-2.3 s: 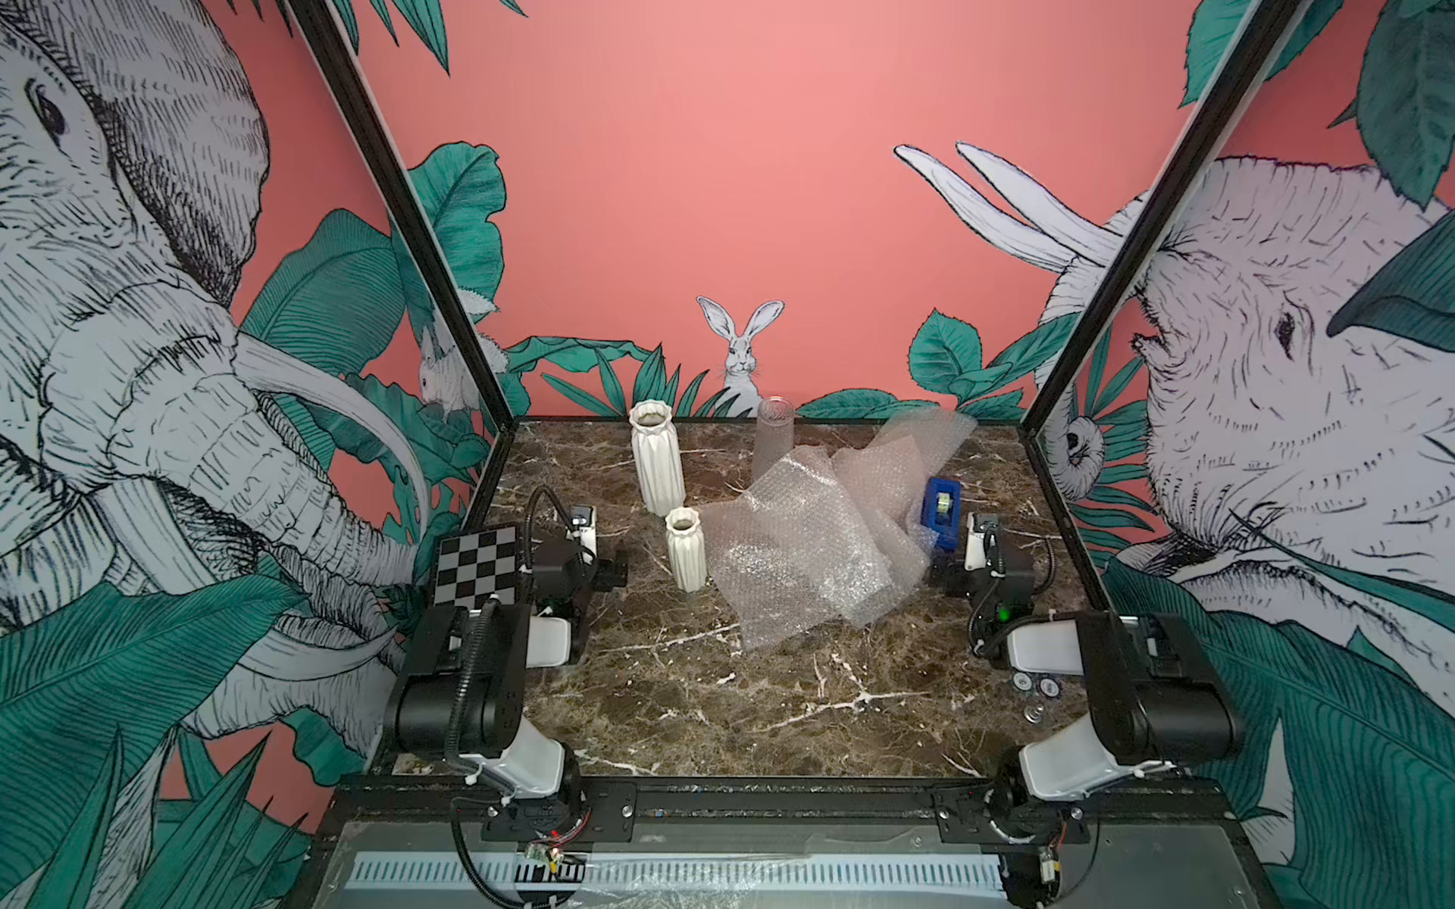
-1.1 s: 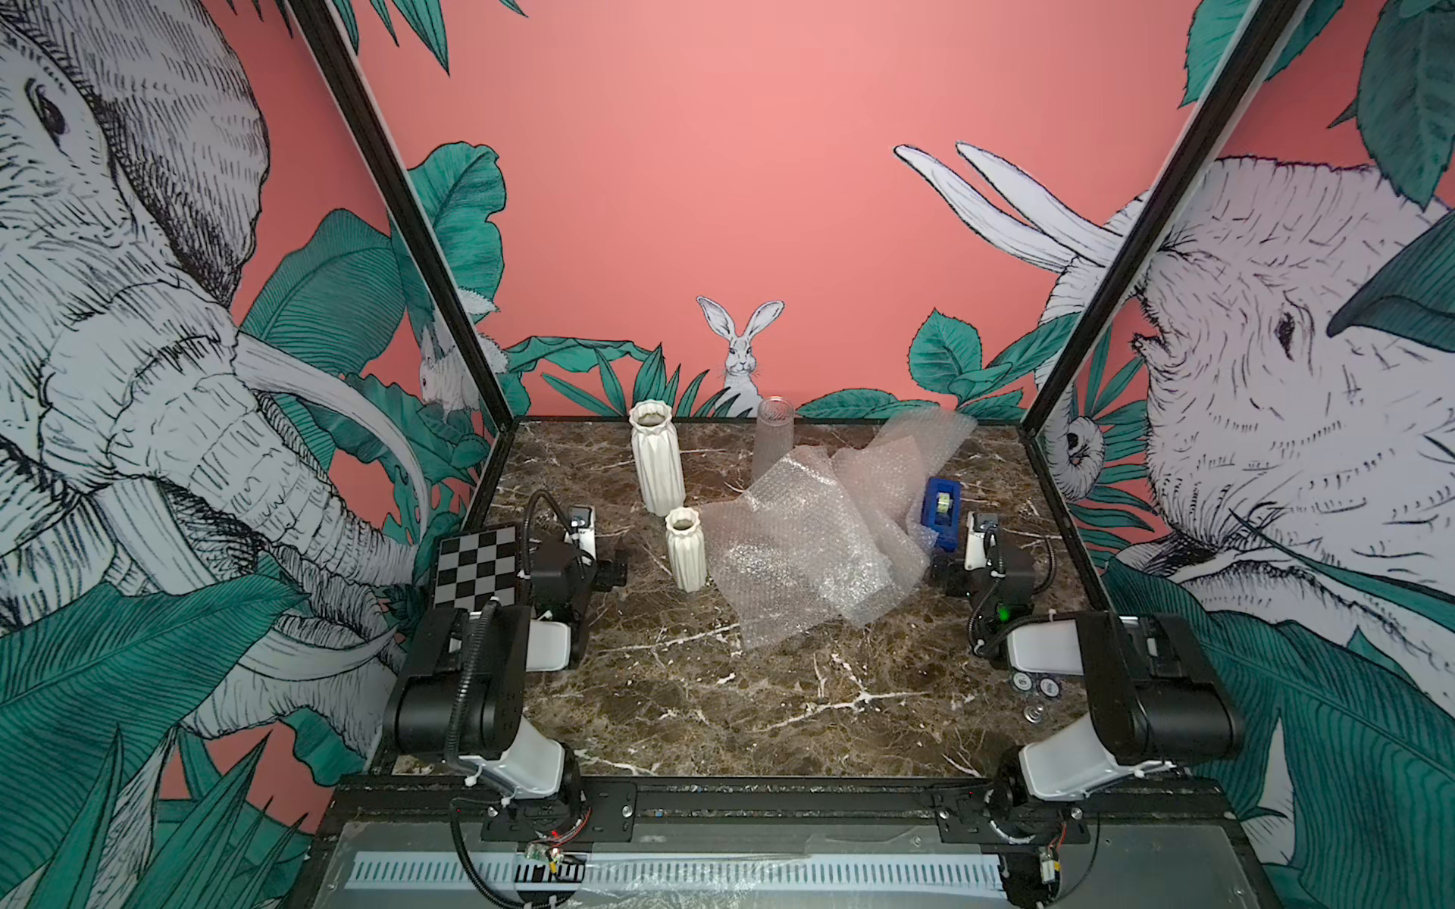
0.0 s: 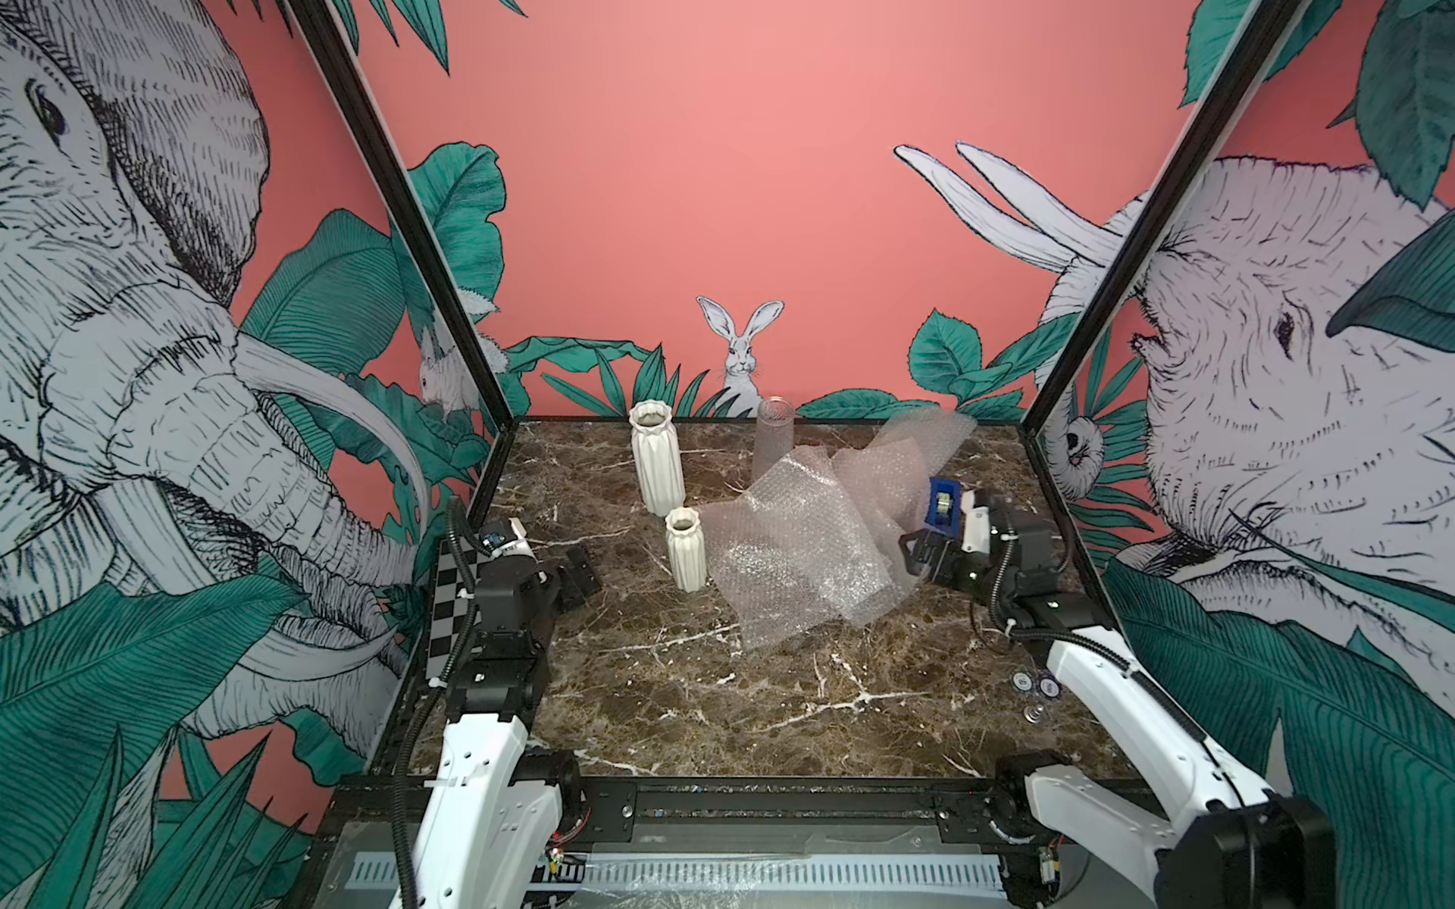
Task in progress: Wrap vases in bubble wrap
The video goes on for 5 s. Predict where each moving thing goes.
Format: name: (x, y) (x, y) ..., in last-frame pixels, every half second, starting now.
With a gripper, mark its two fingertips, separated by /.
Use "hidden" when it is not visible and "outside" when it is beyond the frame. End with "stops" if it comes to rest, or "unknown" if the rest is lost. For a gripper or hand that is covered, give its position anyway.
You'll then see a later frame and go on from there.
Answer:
top bubble wrap sheet: (793, 552) (793, 552) (795, 542) (808, 521) (799, 527) (798, 527) (805, 546) (812, 566) (816, 628) (826, 633) (815, 608)
spare bubble wrap sheets: (878, 502) (878, 501) (878, 492) (880, 470) stops
left gripper: (600, 584)/(584, 548) (620, 595)/(610, 554) (622, 598)/(614, 557) (621, 598)/(614, 557) (623, 598)/(616, 559) (627, 598)/(618, 559) (635, 587)/(632, 544) (643, 575)/(646, 527) (724, 627)/(743, 577) (790, 667)/(813, 624) (796, 695)/(818, 658)
right gripper: (907, 573)/(903, 536) (850, 605)/(850, 572) (847, 587)/(854, 557) (873, 528)/(880, 502) (858, 565)/(863, 532) (823, 596)/(832, 566) (843, 610)/(843, 578) (866, 623)/(857, 589) (886, 683)/(883, 644) (893, 641)/(902, 604) (871, 604)/(879, 569)

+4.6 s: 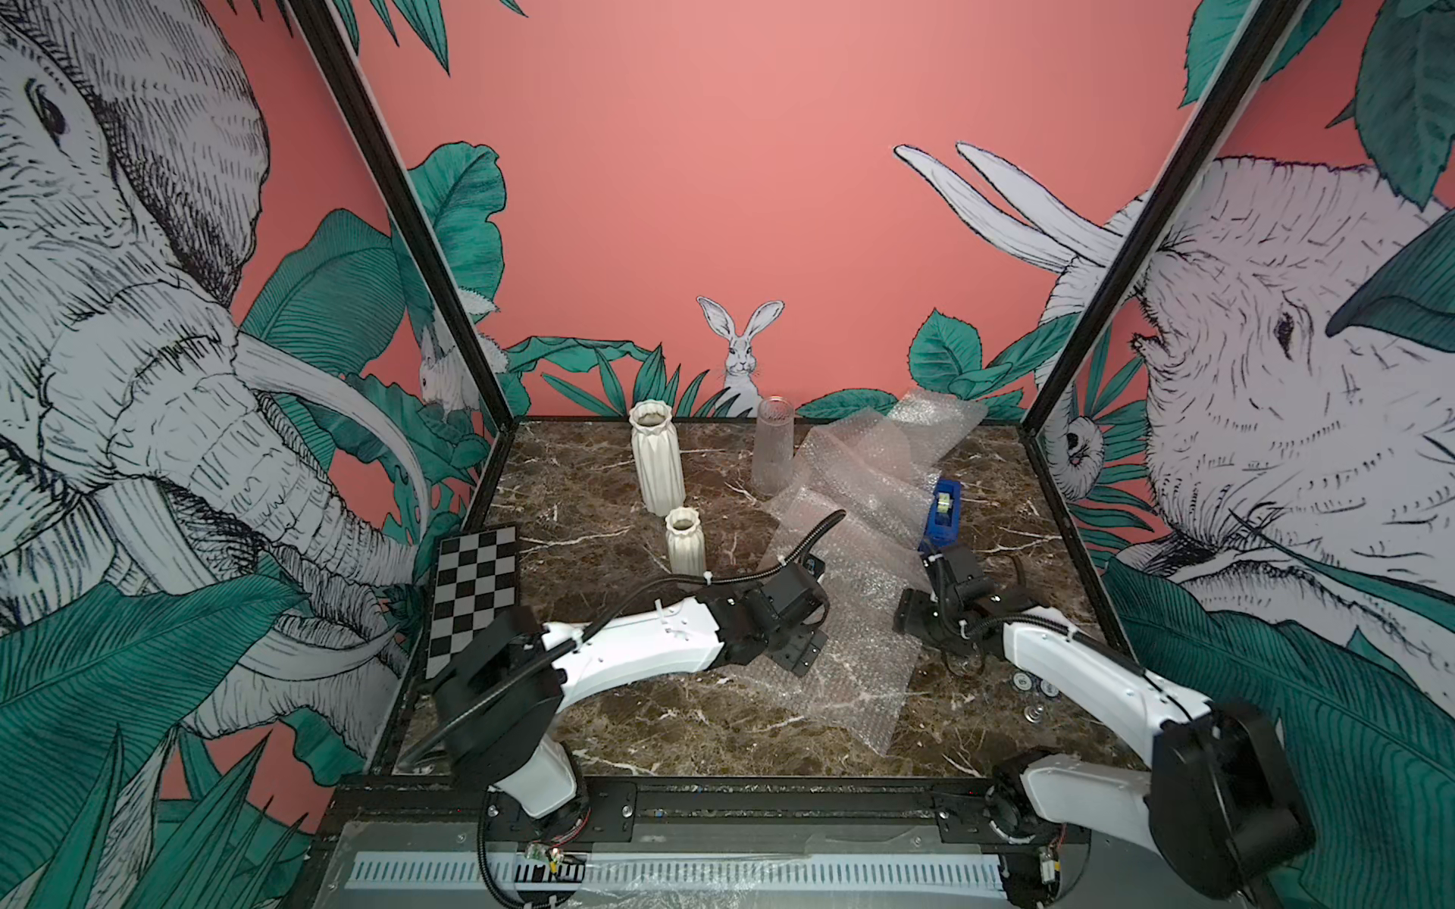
small white ribbed vase: (687, 550) (687, 550) (687, 550) (687, 550) (687, 550) (687, 550) (687, 550) (687, 550) (687, 548) (721, 550) (764, 552)
top bubble wrap sheet: (827, 632) (812, 601) (802, 599) (800, 611) (800, 614) (800, 614) (800, 614) (800, 614) (800, 614) (805, 616) (812, 618)
left gripper: (803, 675)/(825, 634) (795, 700)/(816, 664) (808, 734)/(832, 698) (801, 712)/(824, 668) (740, 629)/(755, 574) (657, 592)/(657, 546) (623, 601)/(610, 561) (620, 600)/(608, 564) (622, 600)/(611, 564) (642, 606)/(638, 568) (666, 614)/(671, 573)
right gripper: (894, 629)/(905, 593) (865, 597)/(873, 563) (836, 576)/(841, 544) (852, 591)/(854, 555) (836, 619)/(826, 580) (761, 617)/(736, 579) (714, 603)/(689, 564) (696, 596)/(672, 559) (692, 590)/(669, 554) (727, 595)/(701, 553) (773, 602)/(741, 554)

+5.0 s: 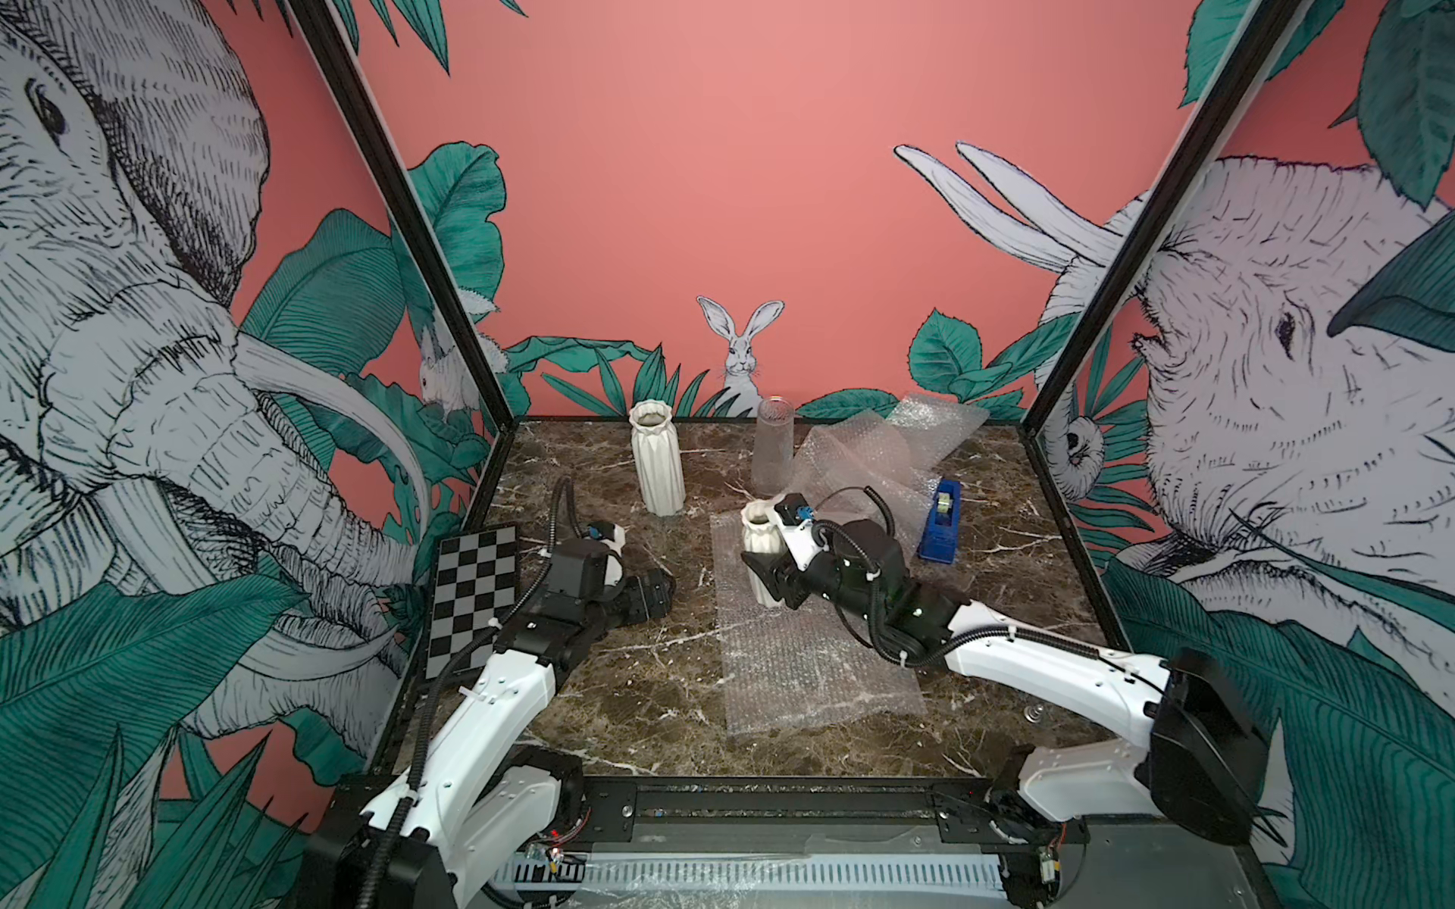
small white ribbed vase: (764, 552) (764, 583) (760, 594) (790, 626) (787, 643) (777, 648) stops
top bubble wrap sheet: (812, 618) (797, 613) (781, 608) (778, 607) (778, 607) (778, 607) (778, 607) (778, 607) (778, 605) (778, 598) (778, 590)
left gripper: (666, 614)/(671, 573) (676, 610)/(679, 571) (680, 609)/(682, 570) (678, 611)/(680, 570) (674, 615)/(676, 574) (673, 617)/(675, 575) (675, 621)/(677, 579) (681, 626)/(683, 586) (702, 623)/(706, 584) (730, 627)/(738, 590) (743, 632)/(752, 597)
right gripper: (773, 602)/(741, 554) (771, 627)/(741, 580) (767, 635)/(738, 591) (790, 659)/(766, 625) (774, 677)/(762, 641) (753, 689)/(749, 652) (749, 708)/(748, 674) (765, 736)/(763, 704) (771, 737)/(768, 707) (776, 715)/(771, 687) (776, 687)/(771, 660)

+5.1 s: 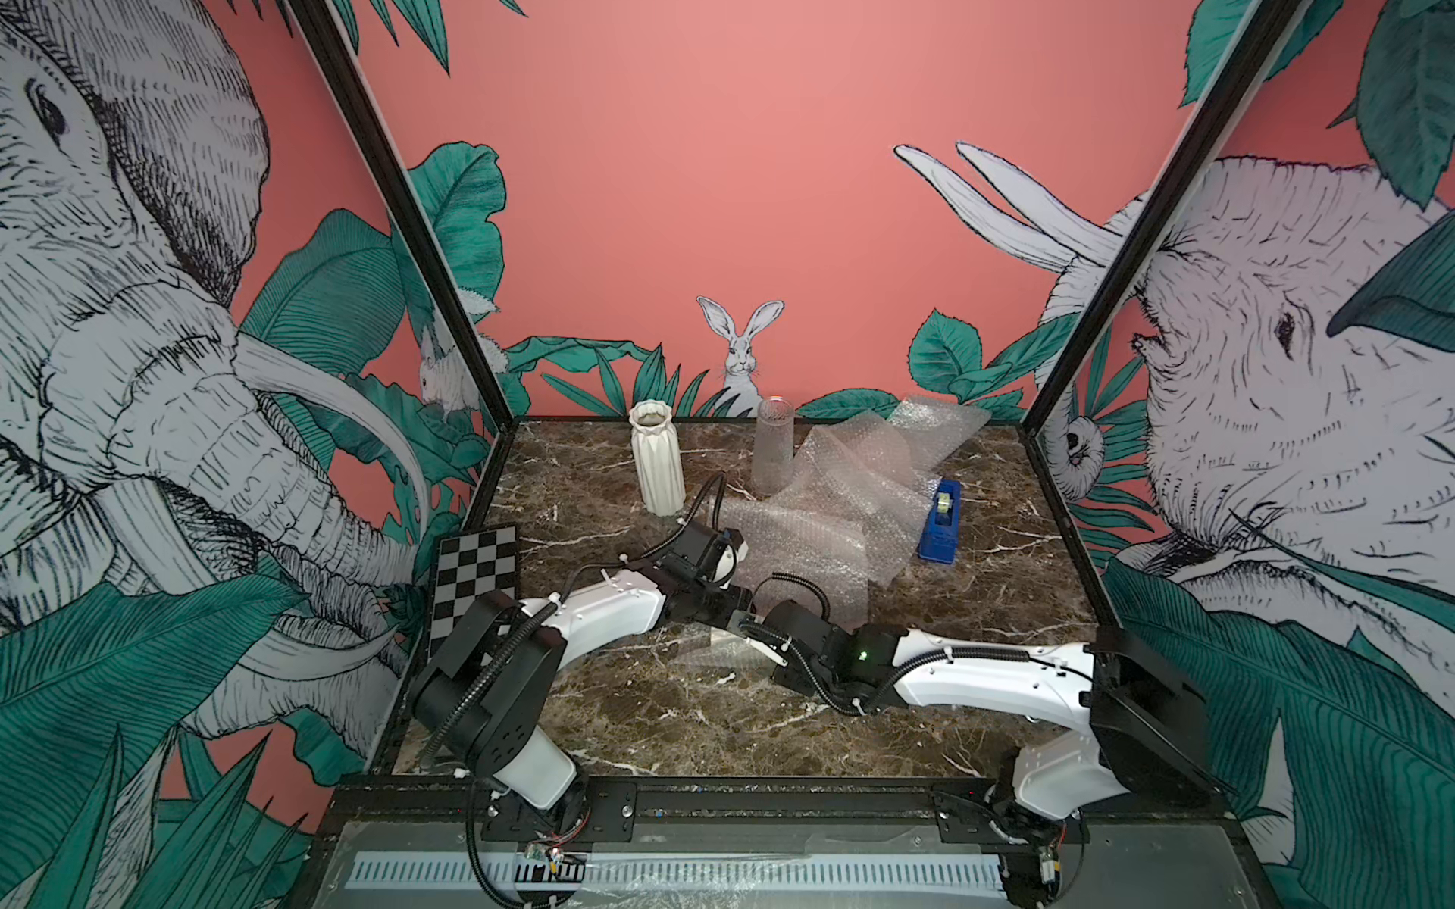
small white ribbed vase: (771, 643) (771, 641) (771, 639) (771, 637) (771, 634) (771, 628) (771, 625) (779, 625) stops
left gripper: (743, 632)/(753, 598) (743, 629)/(753, 595) (739, 616)/(750, 579) (741, 619)/(750, 583) (738, 619)/(747, 583) (711, 634)/(722, 590) (711, 654)/(722, 609) (728, 654)/(736, 611) (734, 645)/(741, 602) stops
right gripper: (775, 682)/(771, 654) (778, 664)/(771, 639) (778, 661)/(771, 636) (778, 658)/(771, 633) (779, 653)/(771, 628) (787, 650)/(772, 624) (792, 650)/(773, 623) (800, 651)/(776, 620) (807, 659)/(777, 629) (796, 680)/(767, 658) (799, 664)/(771, 643)

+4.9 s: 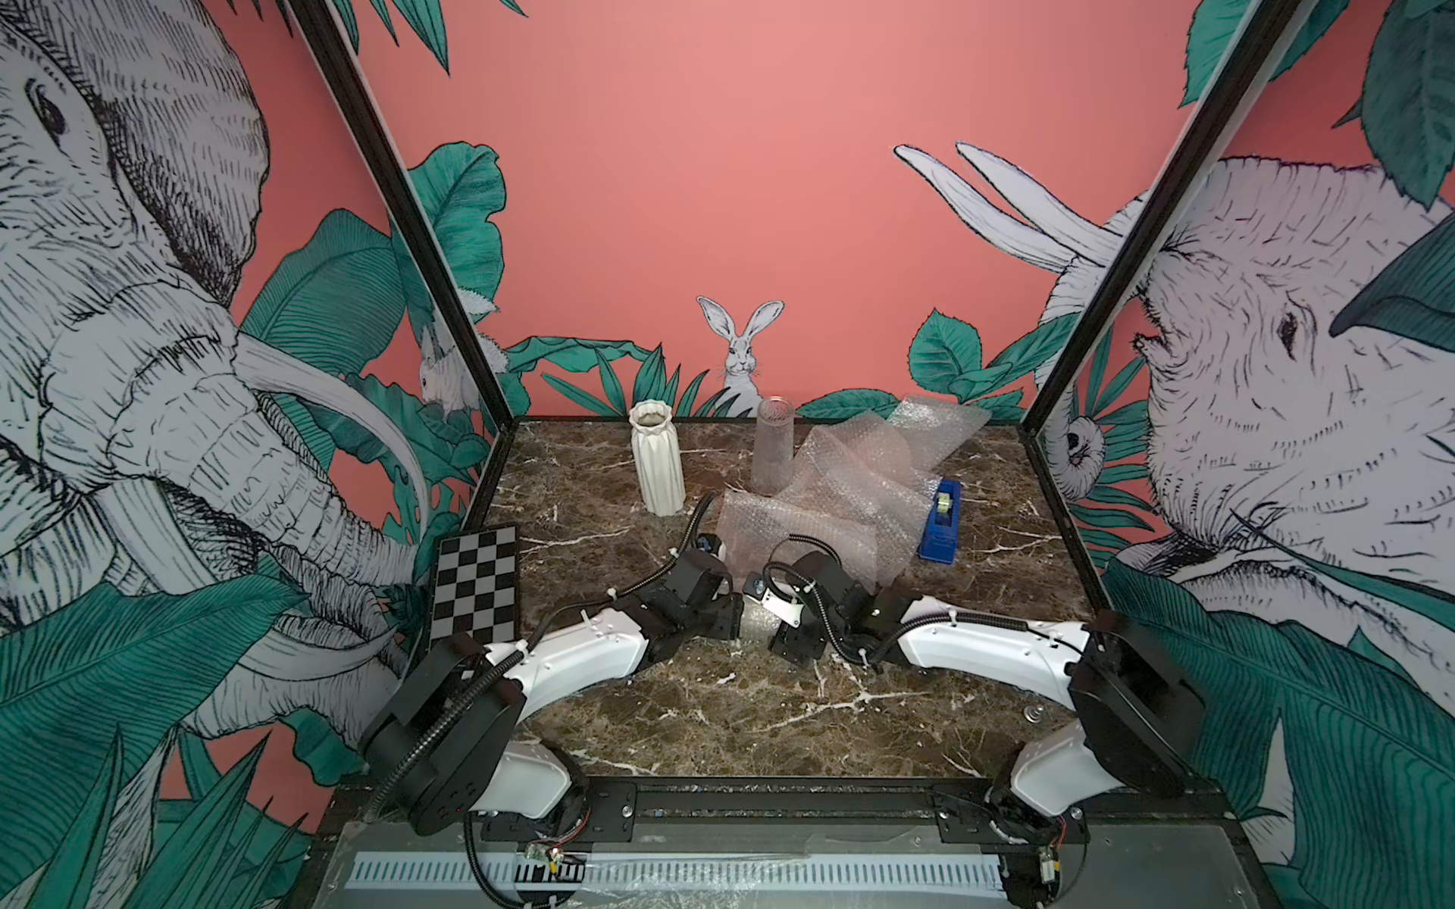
small white ribbed vase: (787, 618) (788, 616) (787, 618) (782, 622) (774, 622) (764, 616) (754, 610) stops
top bubble wrap sheet: (793, 570) (797, 570) (800, 574) (804, 582) (803, 591) (792, 598) (782, 605) stops
left gripper: (737, 639)/(741, 595) (737, 632)/(743, 589) (732, 623)/(739, 581) (726, 613)/(731, 572) (725, 606)/(727, 566) (730, 599)/(730, 562) (735, 592)/(734, 558) stops
right gripper: (798, 664)/(771, 643) (801, 664)/(772, 643) (801, 661)/(772, 641) (798, 659)/(768, 639) (786, 654)/(758, 634) (766, 643)/(743, 623) (747, 632)/(728, 611) (743, 631)/(725, 609) (743, 636)/(724, 613) (751, 643)/(733, 614) (748, 653)/(728, 619)

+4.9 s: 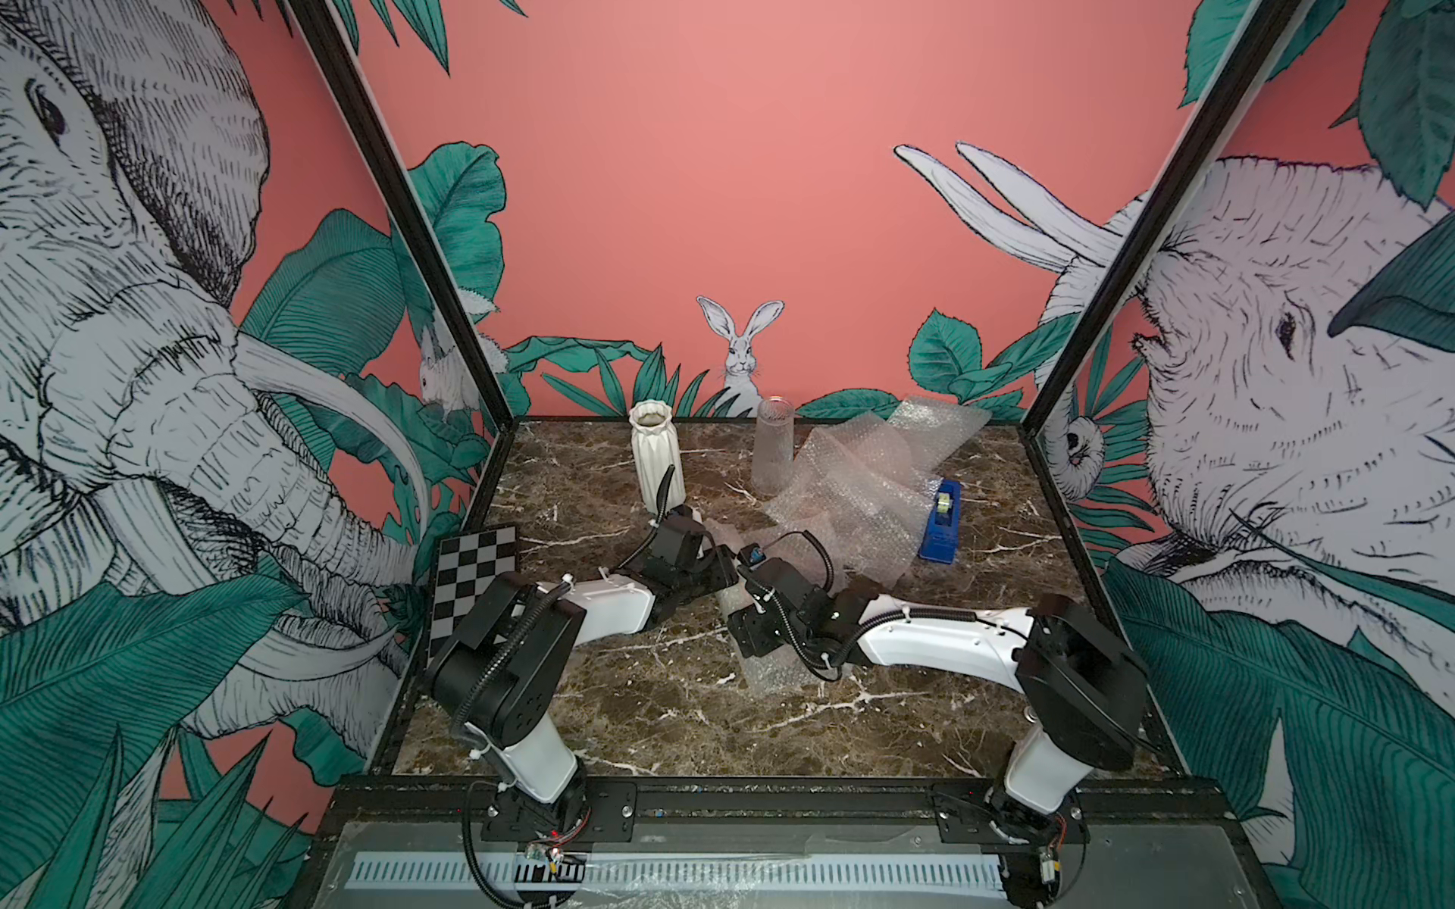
right gripper: (748, 654)/(727, 620) (750, 647)/(731, 615) (752, 640)/(734, 610) (759, 634)/(741, 607) (764, 634)/(746, 607) (748, 634)/(730, 595) (751, 637)/(733, 600) (755, 641)/(737, 604) (762, 623)/(743, 598) stops

